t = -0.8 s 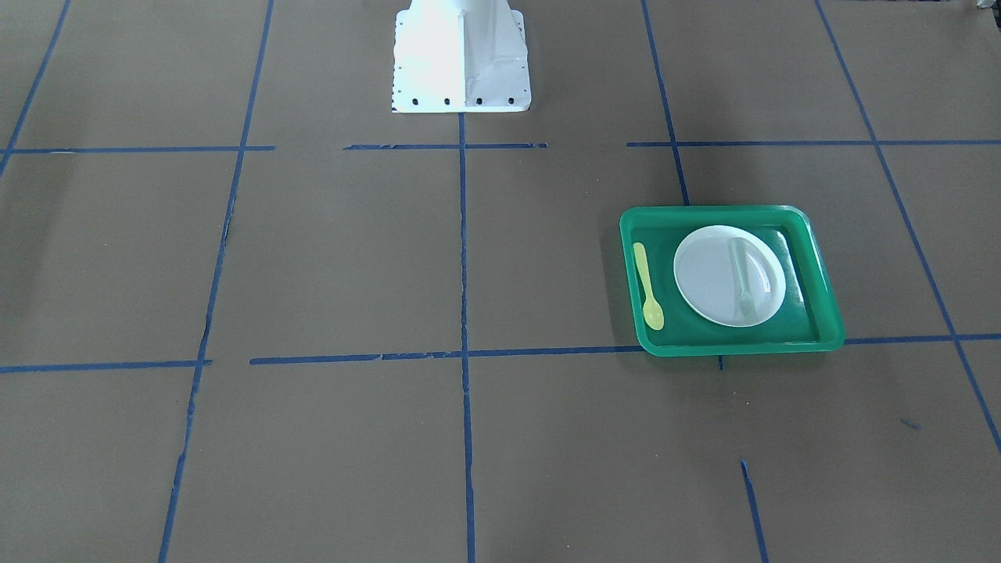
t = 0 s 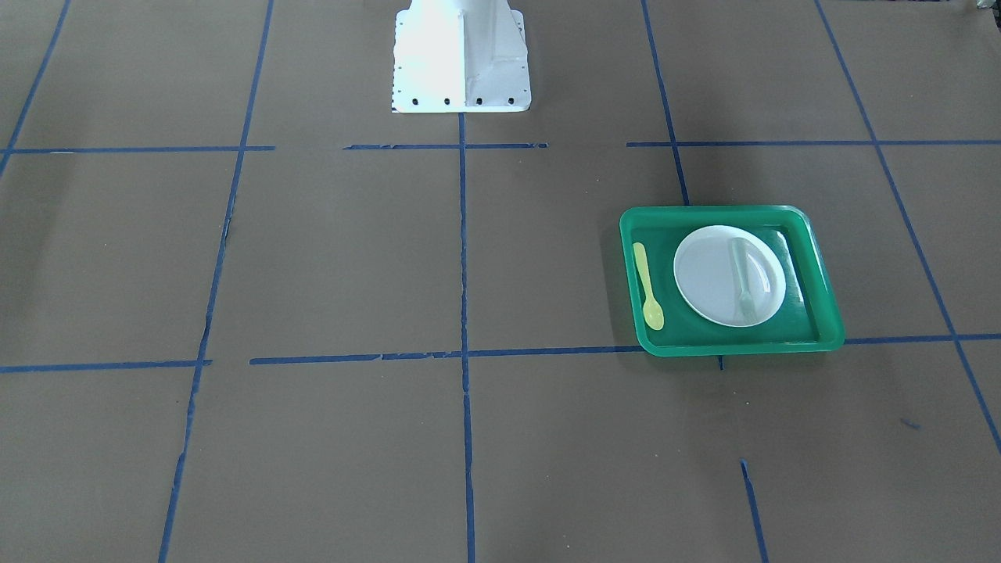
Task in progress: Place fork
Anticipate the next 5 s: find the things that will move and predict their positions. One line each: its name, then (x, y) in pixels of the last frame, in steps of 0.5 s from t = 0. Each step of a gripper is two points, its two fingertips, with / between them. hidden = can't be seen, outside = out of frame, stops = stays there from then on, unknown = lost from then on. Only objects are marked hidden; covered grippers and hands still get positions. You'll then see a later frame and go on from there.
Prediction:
pale green plastic fork: (743, 278) (743, 278) (743, 278) (743, 278) (743, 278) (743, 278) (743, 278) (744, 278) (746, 277) (747, 276) (779, 271)
black robot gripper: outside outside (882, 214)/(941, 228) (823, 231)/(880, 242) (763, 249)/(819, 256) (718, 263)/(768, 268) (723, 265)/(756, 269) (728, 265)/(751, 268) (732, 263)/(751, 266) (736, 262)/(751, 263) (768, 256)/(782, 257)

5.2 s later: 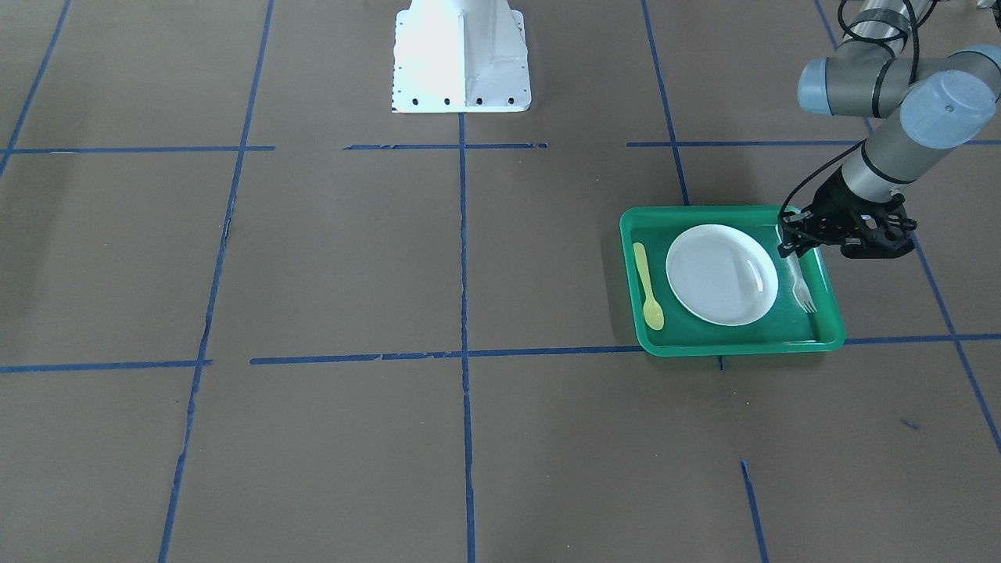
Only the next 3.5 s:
black robot gripper: (785, 253)/(799, 253) (781, 255)/(807, 255) (778, 256)/(815, 256) (776, 257)/(820, 257) outside outside outside outside

